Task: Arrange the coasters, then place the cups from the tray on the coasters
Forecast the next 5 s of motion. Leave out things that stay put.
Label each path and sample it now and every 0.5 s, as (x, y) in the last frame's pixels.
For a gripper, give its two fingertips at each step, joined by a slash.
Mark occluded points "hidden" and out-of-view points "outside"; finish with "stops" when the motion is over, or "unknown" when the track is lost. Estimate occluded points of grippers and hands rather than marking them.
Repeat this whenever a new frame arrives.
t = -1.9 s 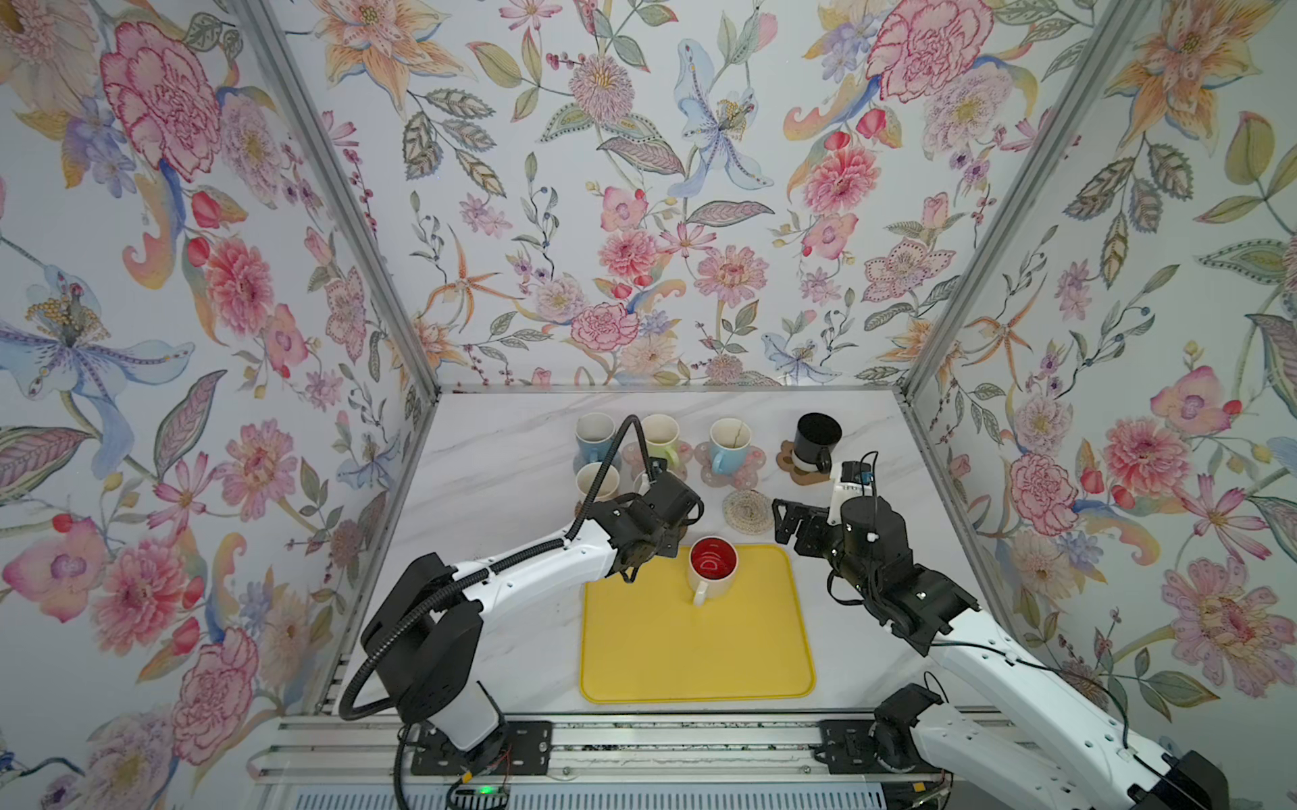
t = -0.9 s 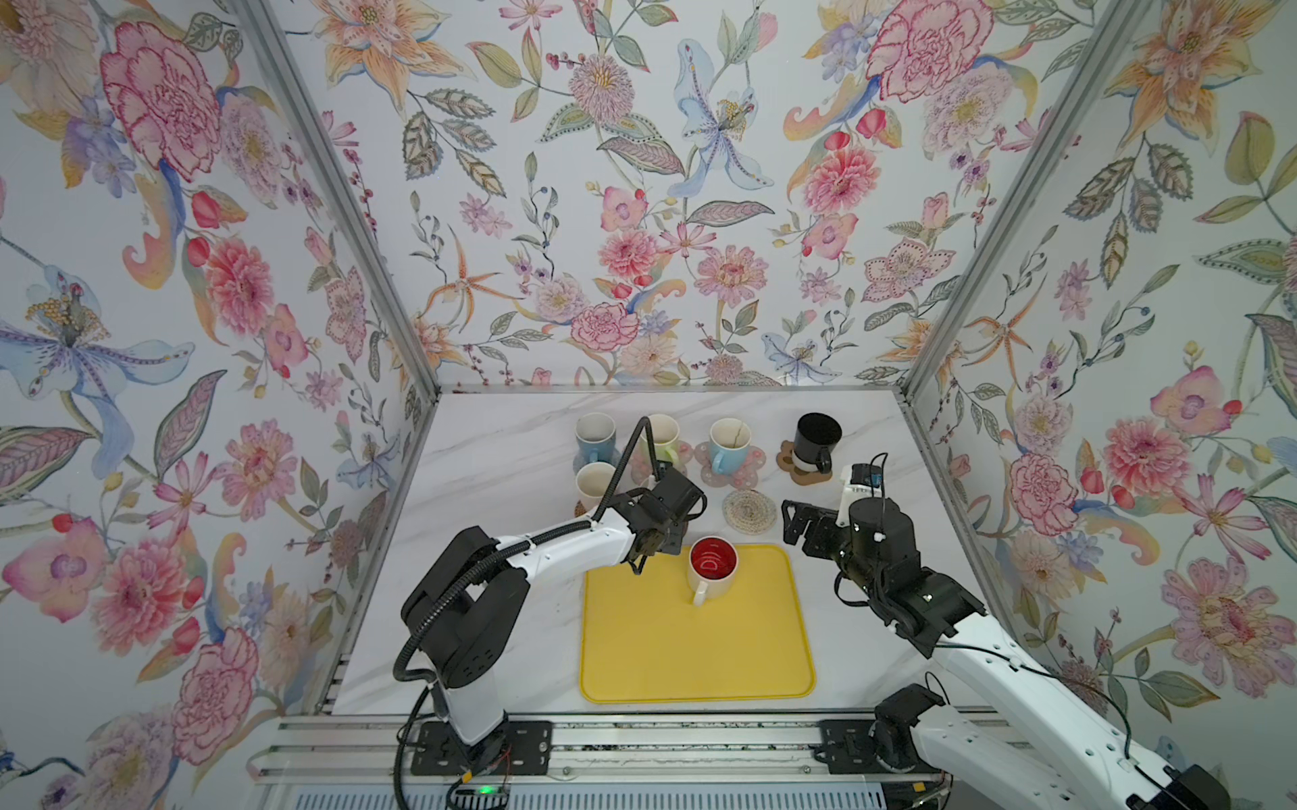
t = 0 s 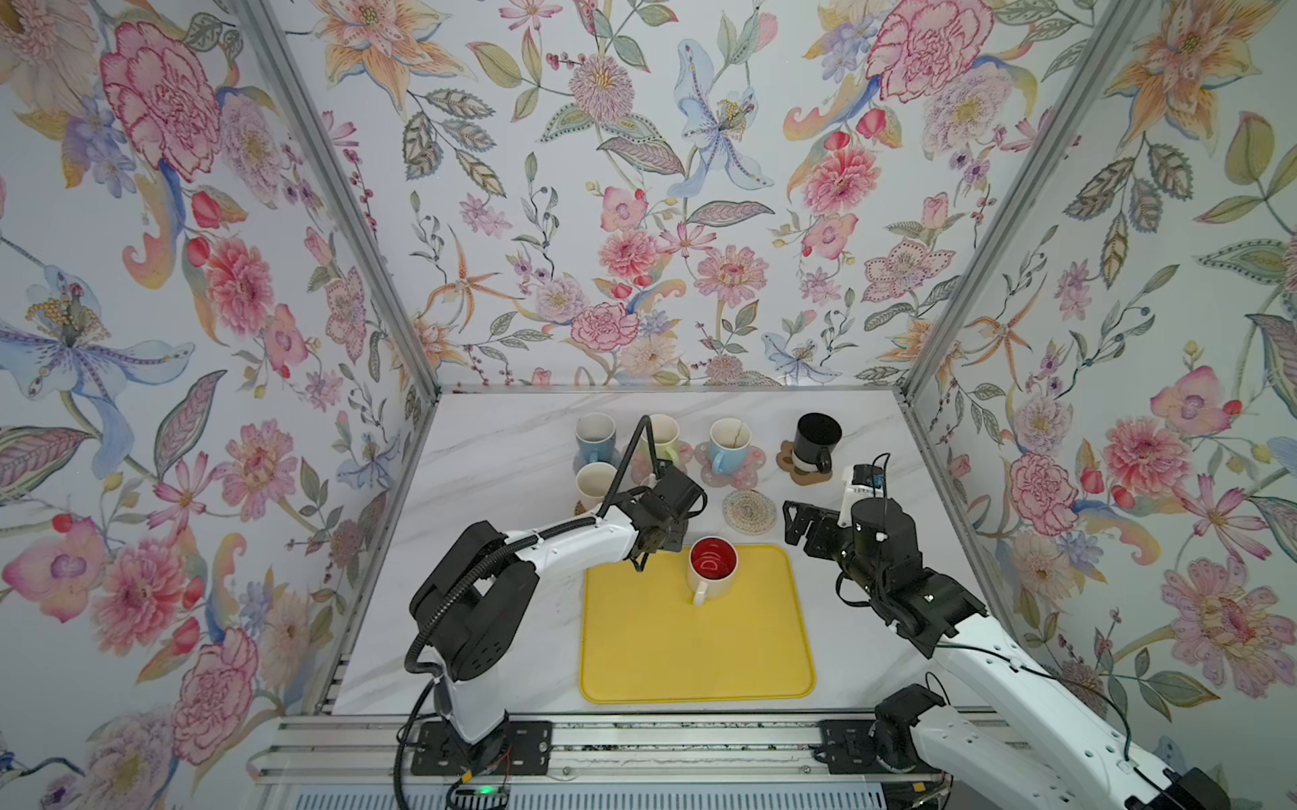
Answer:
left gripper: (657, 524)/(669, 524) (657, 524)/(669, 524) (657, 524)/(669, 524) (657, 524)/(669, 524) (649, 519)/(668, 519) (622, 492)/(655, 494) (548, 498)/(588, 488) (516, 497)/(564, 489) (505, 503)/(559, 494) stops
right gripper: (788, 541)/(784, 502) (788, 541)/(784, 502) (788, 541)/(784, 502) (788, 541)/(784, 502) (788, 541)/(784, 502) (788, 543)/(782, 502) (761, 561)/(758, 527) (695, 612)/(698, 579) (680, 610)/(694, 585) (685, 604)/(698, 586) (692, 599)/(702, 589)

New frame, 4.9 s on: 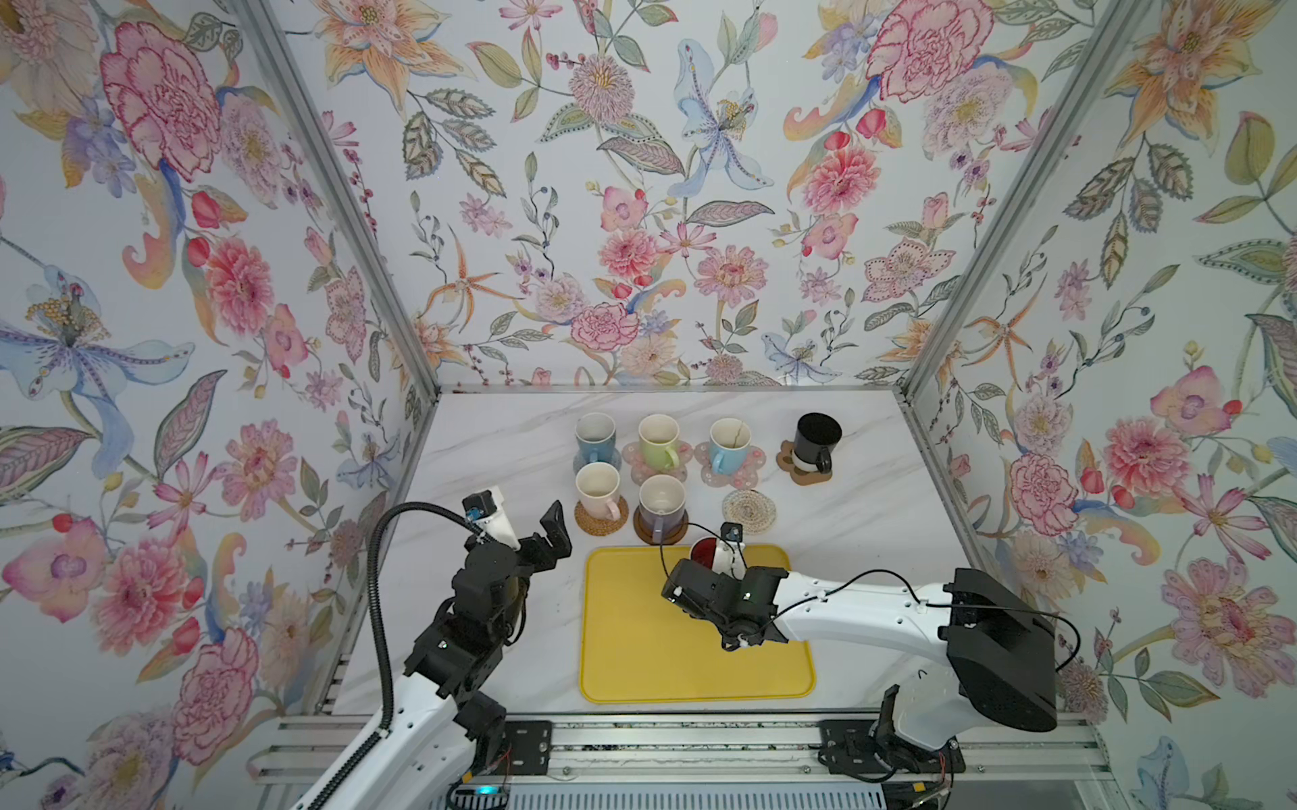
white mug with red interior: (711, 565) (717, 564) (723, 564) (732, 557) (753, 529) (774, 500) (767, 495) (761, 491) stops
right gripper: (691, 599)/(701, 589) (698, 598)/(708, 589) (704, 597)/(714, 589) (715, 589)/(725, 583) (741, 558)/(753, 554) (768, 526)/(780, 524) (760, 521)/(773, 519) (755, 518)/(767, 516) (753, 518)/(765, 516) (750, 518)/(762, 516) (740, 518)/(763, 508)

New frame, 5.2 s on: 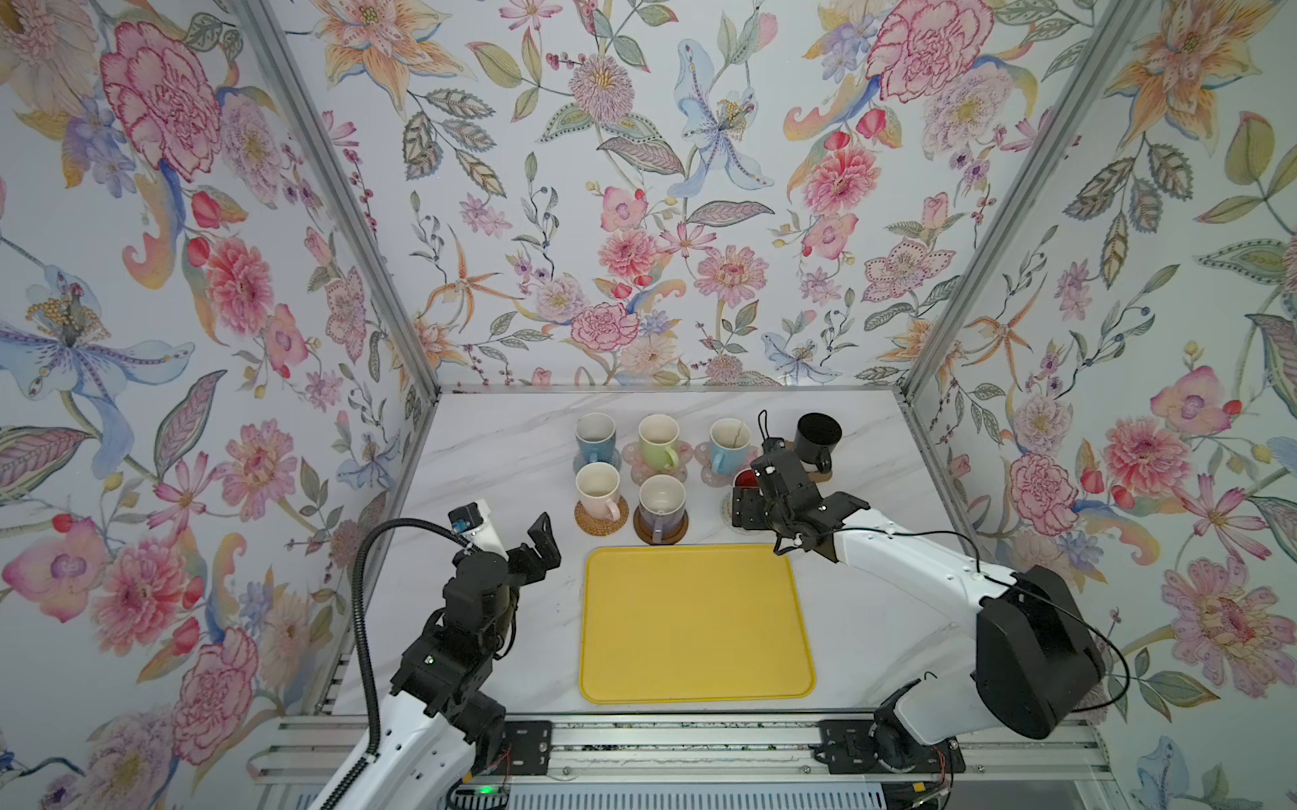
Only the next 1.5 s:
left gripper: (486, 516)/(543, 512) (466, 518)/(527, 512) (450, 515)/(513, 507) (434, 512)/(500, 502)
right gripper: (736, 518)/(764, 504) (831, 535)/(845, 498) stops

